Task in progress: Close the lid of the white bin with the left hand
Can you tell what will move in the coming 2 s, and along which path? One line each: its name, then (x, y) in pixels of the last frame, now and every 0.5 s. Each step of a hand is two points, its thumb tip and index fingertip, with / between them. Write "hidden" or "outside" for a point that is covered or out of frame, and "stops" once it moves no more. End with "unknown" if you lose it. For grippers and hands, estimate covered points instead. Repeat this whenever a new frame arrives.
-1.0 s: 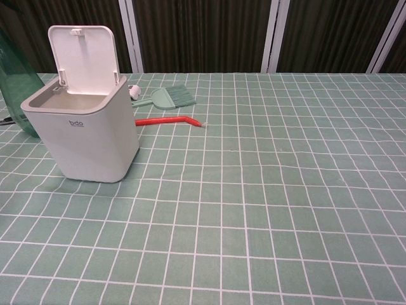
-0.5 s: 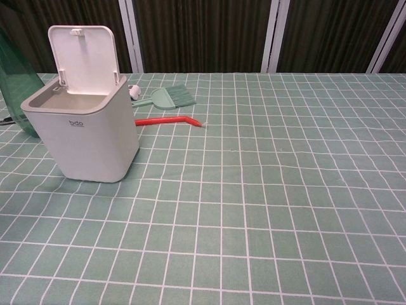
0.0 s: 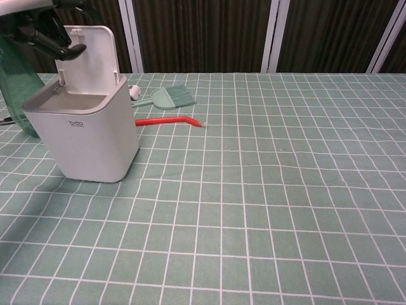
white bin lid: (85, 60) (85, 60) (76, 63) (70, 96) (72, 94)
left robot hand: (85, 46)/(101, 24) (84, 51)/(97, 27) (57, 64)/(69, 37) (34, 112)/(57, 102) (34, 113)/(65, 95)

